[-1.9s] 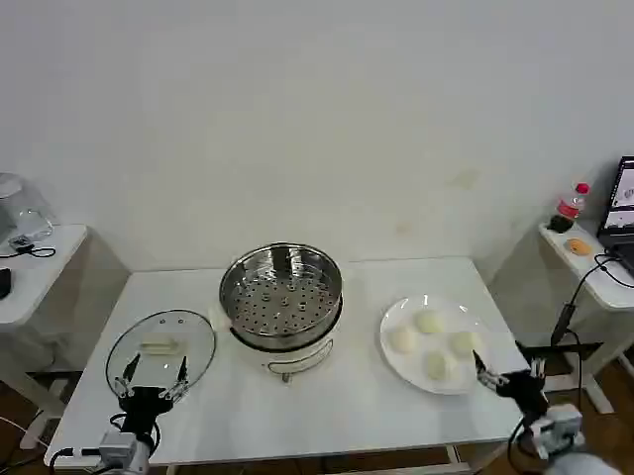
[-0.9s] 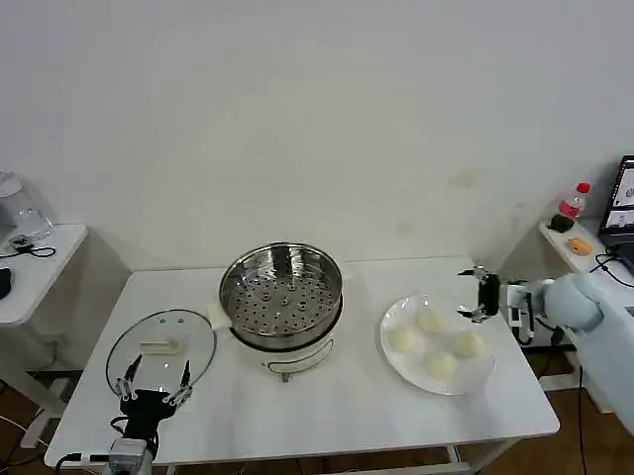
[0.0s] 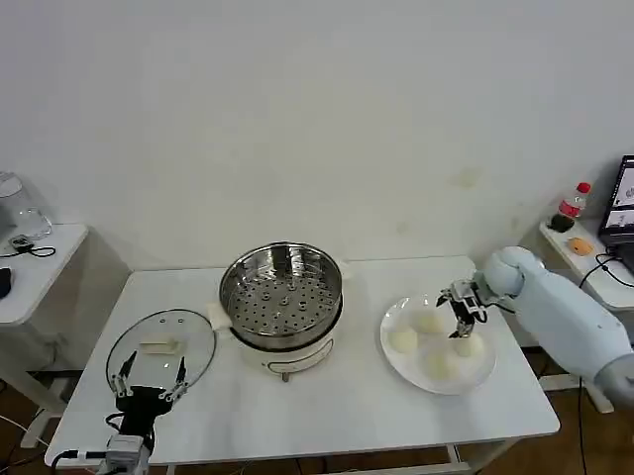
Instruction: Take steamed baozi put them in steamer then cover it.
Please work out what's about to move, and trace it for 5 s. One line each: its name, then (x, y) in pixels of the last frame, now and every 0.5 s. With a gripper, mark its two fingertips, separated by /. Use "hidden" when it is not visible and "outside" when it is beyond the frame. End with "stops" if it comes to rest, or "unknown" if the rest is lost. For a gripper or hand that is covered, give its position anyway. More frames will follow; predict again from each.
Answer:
white baozi: (429, 322) (429, 322) (429, 320) (427, 286) (395, 241) (338, 237) (289, 260) (283, 270) stops
robot's left gripper: (142, 348)/(184, 353) (143, 347)/(185, 352) (142, 345)/(184, 350) (138, 343)/(181, 348) (128, 342)/(171, 347) (122, 342)/(166, 346) (113, 343)/(158, 346) (113, 343)/(158, 345) (115, 342)/(160, 344) (121, 337)/(165, 340) (135, 332)/(178, 337)
robot's right gripper: (443, 338)/(433, 311) (437, 340)/(427, 314) (435, 333)/(427, 311) (430, 299)/(422, 275) (389, 241)/(379, 216) (317, 252)/(301, 230) (293, 278)/(273, 261) (294, 281)/(272, 266) (293, 278)/(267, 263) (311, 243)/(286, 222) (388, 270)/(371, 243)

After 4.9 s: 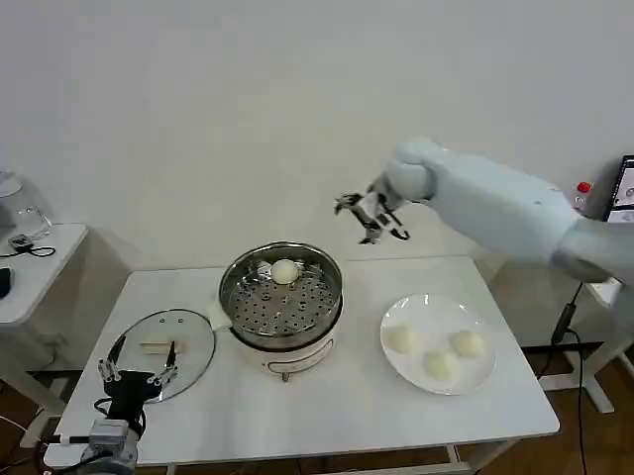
white baozi: (402, 339) (402, 339) (402, 339) (402, 339) (402, 338) (404, 323) (380, 270) (322, 251) (273, 271) (257, 285) (253, 291)
robot's left gripper: (131, 333)/(174, 337) (145, 333)/(187, 339) (139, 333)/(182, 339) (135, 334)/(178, 339) (135, 335)/(178, 340) (132, 334)/(176, 339) (127, 331)/(170, 335) (113, 329)/(158, 332) (102, 328)/(148, 330) stops
robot's right gripper: (373, 257)/(355, 231) (421, 318)/(407, 289) (417, 349)/(404, 320) (407, 356)/(395, 328) (402, 354)/(393, 330) (405, 336)/(396, 314) (381, 269)/(373, 245) (306, 269)/(298, 244) (265, 292)/(259, 268) (254, 305)/(249, 281) (251, 309)/(246, 280)

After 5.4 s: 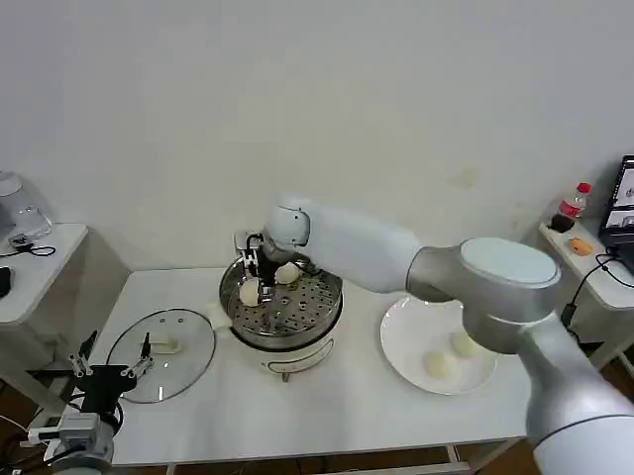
white baozi: (440, 364) (440, 364) (440, 364) (440, 364) (440, 364) (440, 364) (440, 362) (431, 347) (381, 310) (332, 272) (299, 280)
robot's left gripper: (101, 326)/(148, 328) (106, 324)/(153, 327) (123, 327)/(169, 331) (127, 330)/(173, 335) (127, 332)/(172, 336) (124, 333)/(169, 337) (125, 333)/(169, 337) (124, 331)/(169, 335) (119, 330)/(164, 333) (110, 328)/(157, 332) (101, 328)/(149, 330)
robot's right gripper: (253, 301)/(247, 271) (312, 272)/(302, 240) (415, 309)/(402, 277) (454, 367)/(440, 335) (457, 382)/(443, 351) (443, 379)/(430, 349) (436, 376)/(427, 355) (440, 356)/(431, 334) (411, 272)/(404, 249) (330, 263)/(318, 241) (296, 307)/(279, 289)

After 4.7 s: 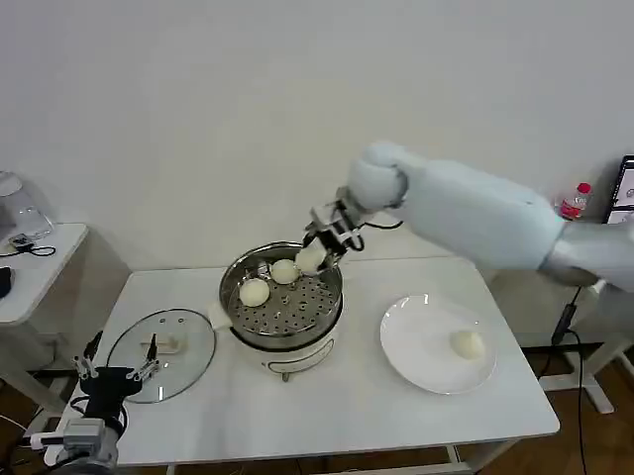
white baozi: (312, 257) (290, 295) (285, 311) (285, 316) stops
white baozi: (467, 344) (467, 344) (467, 344) (467, 344) (467, 344) (467, 344) (467, 344) (467, 344) (467, 344) (467, 342) (467, 329)
robot's right gripper: (310, 281)/(295, 259) (292, 317)/(274, 300) (292, 326)/(272, 312) (297, 328)/(269, 309) (295, 292)/(270, 268) (366, 265)/(352, 235) (449, 318)/(440, 287) (481, 352)/(473, 321) (475, 357)/(468, 328) (463, 356)/(457, 333) (465, 347)/(460, 324)

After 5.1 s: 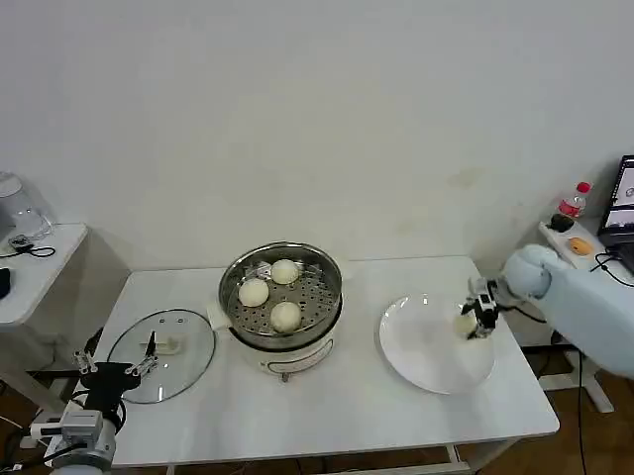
white baozi: (467, 325) (425, 254) (339, 240) (313, 267) (308, 284) stops
robot's left gripper: (107, 324)/(153, 327) (102, 317)/(148, 321) (95, 317)/(143, 321) (92, 317)/(140, 320) (89, 316)/(137, 320) (89, 316)/(137, 319) (89, 315)/(137, 318) (95, 317)/(142, 320) (102, 316)/(147, 323) (122, 318)/(155, 335) (147, 338)/(163, 360)
robot's right gripper: (463, 338)/(458, 315) (417, 268)/(413, 242) (330, 256)/(327, 230) (299, 284)/(297, 259) (304, 298)/(303, 274) (308, 302)/(307, 273) (303, 285)/(303, 255) (307, 253)/(317, 220) (364, 247)/(391, 222) (474, 295)/(514, 286) (524, 328)/(569, 326)

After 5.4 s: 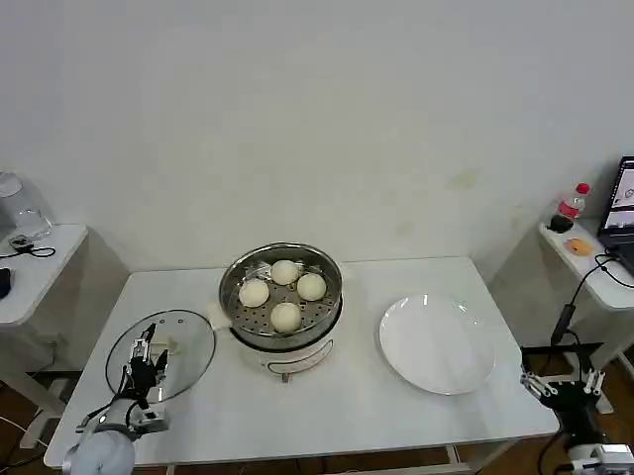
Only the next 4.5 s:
glass lid with cream handle: (160, 356) (160, 356) (160, 356) (157, 352) (160, 340) (173, 316) (185, 292) (206, 279) (242, 282) (277, 286)
robot's left gripper: (160, 328)/(172, 350) (159, 319)/(168, 342) (157, 324)/(157, 324) (159, 326)/(159, 326) (149, 315)/(149, 315) (119, 273)/(119, 273) (166, 251)/(166, 251) (205, 242)/(205, 242) (250, 248)/(250, 248) (272, 250)/(272, 250)
robot's right gripper: (527, 342)/(573, 340) (531, 346)/(577, 345) (532, 348)/(579, 347) (533, 346)/(580, 345) (526, 345)/(573, 343) (510, 343)/(555, 339) (491, 340)/(535, 336) (479, 341)/(520, 337) (473, 343)/(514, 339) (469, 344)/(510, 340)

